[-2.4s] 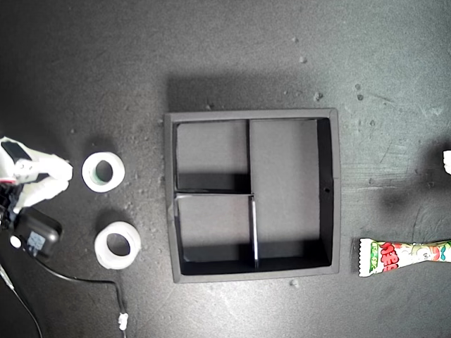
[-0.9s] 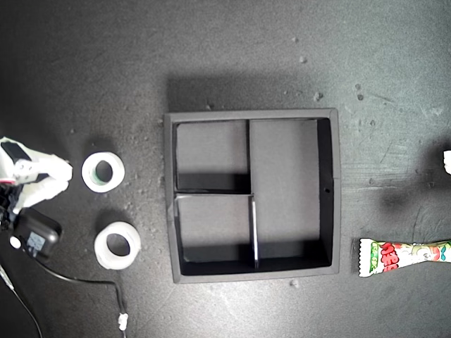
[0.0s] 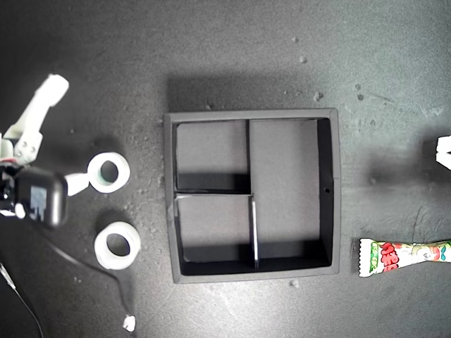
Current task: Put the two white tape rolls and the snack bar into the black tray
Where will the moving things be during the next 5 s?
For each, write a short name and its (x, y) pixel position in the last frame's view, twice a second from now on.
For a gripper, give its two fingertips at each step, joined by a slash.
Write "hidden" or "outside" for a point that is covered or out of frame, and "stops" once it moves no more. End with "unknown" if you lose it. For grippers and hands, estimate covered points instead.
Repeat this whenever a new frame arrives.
small white tape roll: (109, 173) (109, 173) (109, 173) (109, 173) (110, 173) (101, 174) (97, 174) (96, 175) (90, 170) (171, 221) (224, 230)
left gripper: (62, 80)/(87, 180) (117, 132)/(108, 184) (120, 169)/(103, 176) (116, 171)/(96, 177) (115, 173)/(92, 180) (106, 173)/(84, 179) (103, 173)/(81, 179) (102, 174)/(84, 180) (94, 169)/(80, 173) (174, 222)/(159, 222) (225, 236)/(211, 232)
right gripper: (438, 144)/(437, 157) (436, 147)/(435, 161) (436, 132)/(434, 146) (437, 135)/(435, 149) (439, 137)/(438, 150) (438, 138)/(437, 152) (437, 139)/(436, 154) (437, 138)/(436, 152) (433, 141)/(430, 152) (443, 178)/(441, 189) (419, 249)/(421, 258)

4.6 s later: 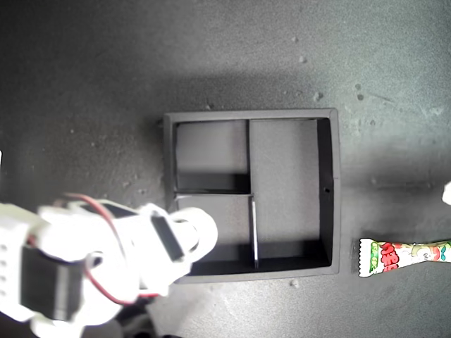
small white tape roll: (191, 234) (221, 231) (207, 237) stops
large white tape roll: hidden hidden (118, 245) hidden (118, 245) (118, 245) (117, 245) (124, 236) (164, 198) (214, 170) (211, 165)
snack bar in colourful wrapper: (421, 254) (421, 254) (421, 254) (424, 244) (427, 218) (426, 201) (417, 214) (385, 215) (336, 204) (290, 187) (290, 187)
left gripper: (195, 236)/(179, 234) (228, 235)/(210, 233) (239, 233)/(201, 234) (202, 223)/(185, 232) (125, 239)/(111, 254) (118, 234)/(106, 256) (116, 247)/(106, 260) (125, 233)/(114, 245) (166, 198)/(153, 204) (219, 173)/(202, 175) (221, 165)/(197, 171)
right gripper: (445, 187)/(444, 198) (419, 249)/(422, 262) (419, 246)/(430, 282) (423, 230)/(427, 251) (428, 209)/(424, 232) (420, 187)/(420, 210) (410, 207)/(420, 222) (370, 218)/(382, 225) (315, 214)/(327, 221) (299, 204)/(307, 210) (381, 237)/(388, 248)

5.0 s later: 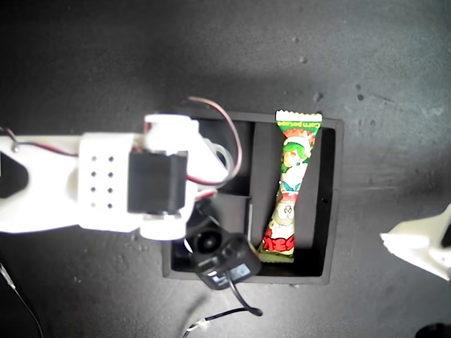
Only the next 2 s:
left gripper: (221, 165)/(197, 171) (70, 158)/(65, 176) (69, 172)/(65, 186) (69, 177)/(65, 190) (70, 181)/(65, 193)
right gripper: (381, 237)/(388, 248) outside (432, 167)/(432, 180) (444, 154)/(443, 167) (447, 152)/(446, 165)

